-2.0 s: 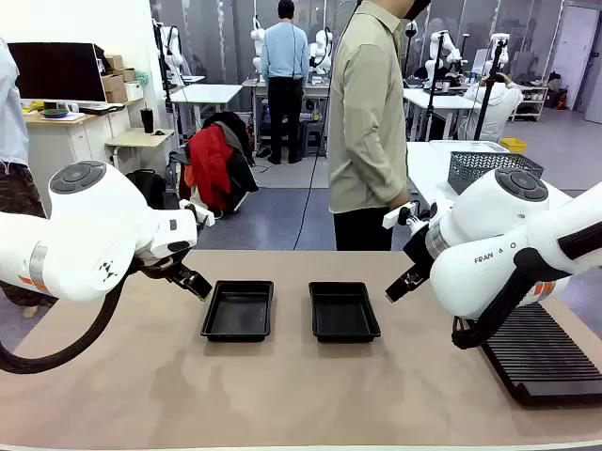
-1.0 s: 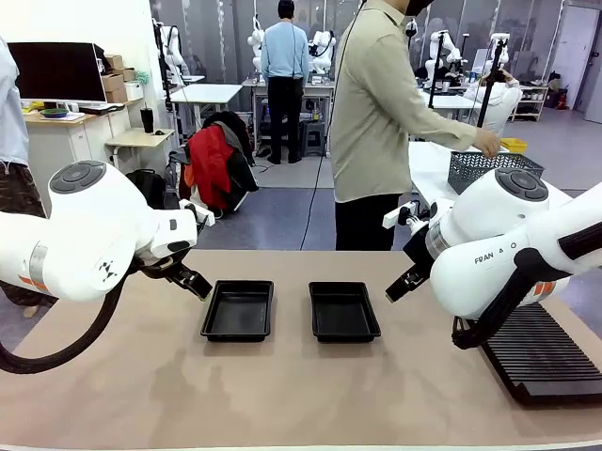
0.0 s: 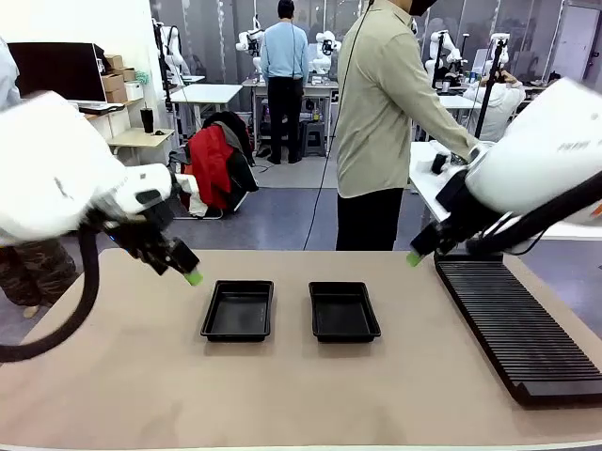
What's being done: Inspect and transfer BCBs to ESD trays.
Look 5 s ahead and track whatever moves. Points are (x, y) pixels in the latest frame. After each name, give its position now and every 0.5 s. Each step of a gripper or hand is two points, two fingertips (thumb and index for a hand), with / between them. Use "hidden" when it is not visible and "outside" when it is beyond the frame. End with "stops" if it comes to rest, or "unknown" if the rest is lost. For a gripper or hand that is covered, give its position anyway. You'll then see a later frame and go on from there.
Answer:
green circuit board: hidden hidden (470, 100) (477, 101) (484, 116) (481, 114) (477, 117) stops
hand on the left: (489, 163)/(495, 171) (495, 99)/(502, 101) (473, 101)/(481, 109) (472, 102)/(478, 108) (448, 132)/(452, 137) (455, 128)/(457, 133) (465, 119)/(469, 124) (474, 112)/(478, 117) (474, 112)/(479, 116) (474, 113)/(480, 117) (473, 117)/(480, 125)
hand on the right: outside outside (464, 97)/(472, 97) (472, 97)/(483, 94) (488, 110)/(497, 102) (483, 107)/(491, 101) (472, 108)/(479, 108) (467, 107)/(474, 109) (465, 106)/(472, 109) stops
robot's left gripper: (198, 285)/(168, 273) (163, 242)/(128, 247) (124, 215)/(87, 232) (97, 198)/(58, 221) (86, 175)/(46, 200) (87, 173)/(47, 199) (87, 170)/(47, 196) (81, 143)/(35, 167) (70, 129)/(20, 151) (73, 118)/(21, 136) (74, 117)/(22, 133)
robot's right gripper: (439, 253)/(409, 264) (501, 221)/(471, 218) (542, 203)/(518, 182) (585, 197)/(561, 167) outside/(582, 161) outside/(582, 160) outside/(588, 157) outside/(600, 144) outside stops

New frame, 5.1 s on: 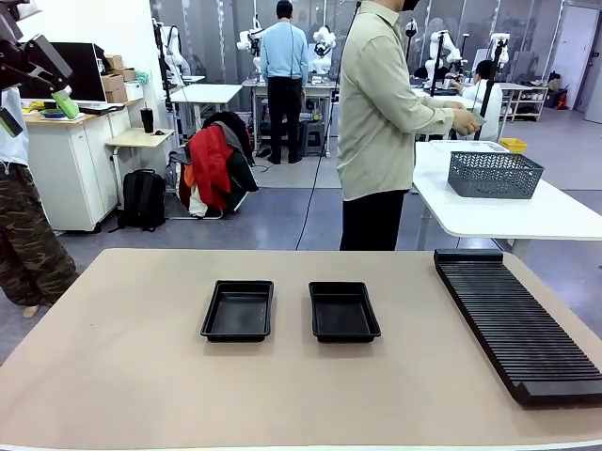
green circuit board: (474, 119) (483, 105) (480, 106) (478, 105) (462, 108) (426, 125) (388, 156) (411, 178) (460, 239) (509, 299) (510, 301)
hand on the left: (473, 117)/(480, 127) (481, 105)/(485, 115) (477, 111)/(483, 113) (477, 108)/(482, 111) (467, 101)/(471, 106) (424, 120)/(428, 135) (369, 145)/(370, 163) (323, 166)/(321, 184) (305, 195)/(301, 208) (287, 224)/(281, 232) (281, 224)/(277, 232)
hand on the right: (461, 107)/(468, 112) (467, 112)/(474, 113) (467, 115)/(475, 114) (465, 113)/(473, 112) (457, 106)/(465, 105) (422, 109)/(431, 114) (389, 142)/(395, 148) (420, 167)/(428, 172) (465, 225)/(472, 231) (511, 283)/(517, 289) (509, 262)/(525, 272)

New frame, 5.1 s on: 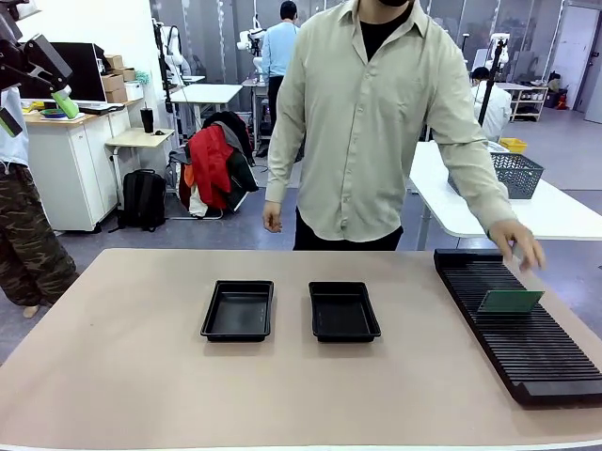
hand on the left: (279, 224)/(276, 232) (264, 232)/(261, 240) (313, 216)/(309, 225) (361, 201)/(358, 210) (409, 185)/(407, 195) (479, 161)/(482, 168) (487, 168)/(493, 175) (487, 144)/(493, 151) (487, 112)/(493, 120) (482, 98)/(487, 106) (469, 112)/(471, 120)
hand on the right: (509, 258)/(527, 269) (404, 219)/(407, 227) outside outside outside outside outside outside outside (469, 93)/(478, 87) (475, 96)/(484, 90)
robot's right gripper: outside outside outside outside/(589, 138) (589, 184)/(565, 187) (554, 220)/(545, 240) (533, 237)/(540, 268) (518, 257)/(536, 288) (512, 269)/(531, 300) (508, 275)/(525, 306) (503, 282)/(518, 313)

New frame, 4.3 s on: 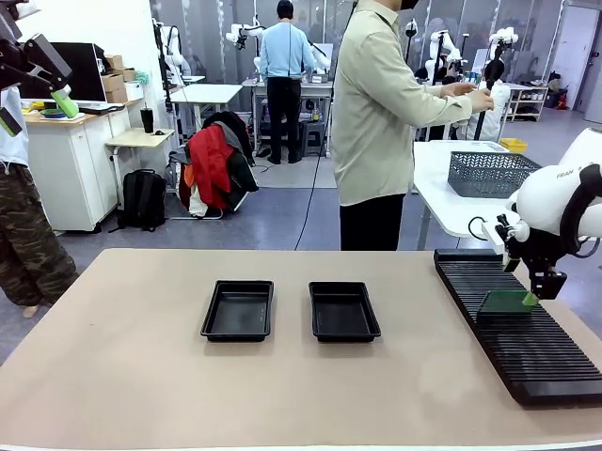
green circuit board: (510, 302) (510, 302) (510, 302) (510, 302) (510, 302) (510, 302) (511, 300) (513, 297) (516, 294) (545, 254) (580, 206)
green circuit board: (477, 92) (479, 98) (481, 103) (483, 109) (476, 110) (469, 111) (464, 112) (464, 111) (463, 111) (462, 113) (461, 116)
hand on the left: (487, 92)/(493, 101) (474, 106)/(478, 115) (461, 121)/(462, 129) (448, 135)/(447, 143) (455, 126)/(456, 133) (463, 116)/(466, 123) (468, 110)/(471, 116) (468, 109)/(471, 115) (468, 108)/(471, 115) (467, 113)/(471, 120) (466, 119)/(471, 126)
hand on the right: (467, 91)/(476, 86) (473, 95)/(482, 89) (479, 98)/(488, 91) (485, 101)/(494, 93) (474, 103)/(482, 98) (463, 104)/(471, 103) (456, 104)/(464, 106) outside outside outside outside
robot's right gripper: (510, 272)/(528, 303) (504, 280)/(520, 311) (503, 282)/(517, 313) (502, 282)/(516, 313) (504, 287)/(515, 311) (505, 291)/(512, 306) (508, 294)/(511, 299) (511, 296)/(511, 297) (516, 291)/(517, 292) (548, 256)/(549, 256) (591, 197)/(591, 198)

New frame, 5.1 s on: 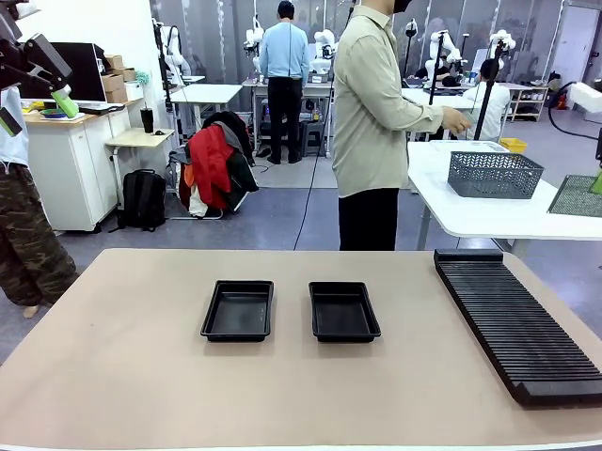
green circuit board: (587, 196) (588, 192) (589, 188) (563, 194) (532, 203) (473, 217) (374, 236) (295, 259) (247, 266) (234, 275) (231, 292)
green circuit board: (461, 116) (466, 113) (471, 110) (467, 111) (459, 113) (455, 114) hidden hidden hidden hidden hidden
hand on the left: (466, 120)/(471, 127) (467, 116)/(472, 120) (468, 112)/(473, 114) (460, 110)/(467, 116) (450, 109)/(460, 120) (428, 126)/(437, 139) (389, 172)/(390, 183) (360, 216)/(357, 225) (367, 223)/(362, 229) outside outside
hand on the right: outside outside (462, 116)/(472, 121) (454, 113)/(465, 116) (444, 109)/(455, 109) (438, 106)/(450, 104) outside outside outside outside outside
robot's right gripper: (595, 190)/(595, 190) (596, 180)/(597, 180) (596, 180)/(596, 181) (596, 180)/(596, 181) (567, 191)/(567, 191) (467, 203)/(466, 203) (373, 226)/(372, 225) (298, 253)/(297, 253) (251, 260)/(251, 259) (239, 270)/(239, 270) (236, 285)/(236, 284)

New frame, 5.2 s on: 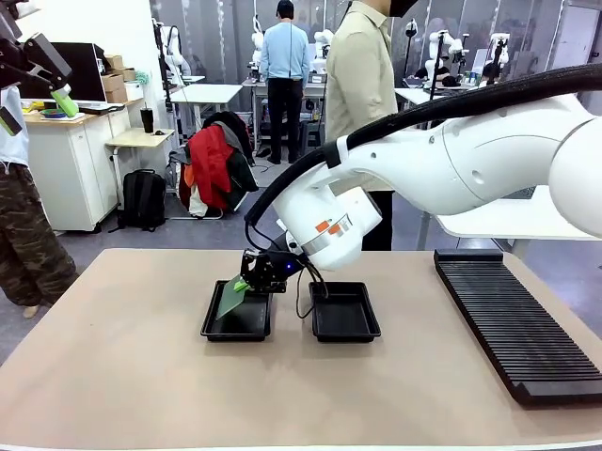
green circuit board: (231, 297) (230, 305) (230, 310) (232, 312) (239, 315) stops
robot's right gripper: (237, 289)/(237, 288) (237, 298)/(237, 298) (238, 298)/(237, 298) (242, 303)/(235, 297) (271, 299)/(245, 286) (300, 270)/(262, 263) (300, 261)/(257, 256) stops

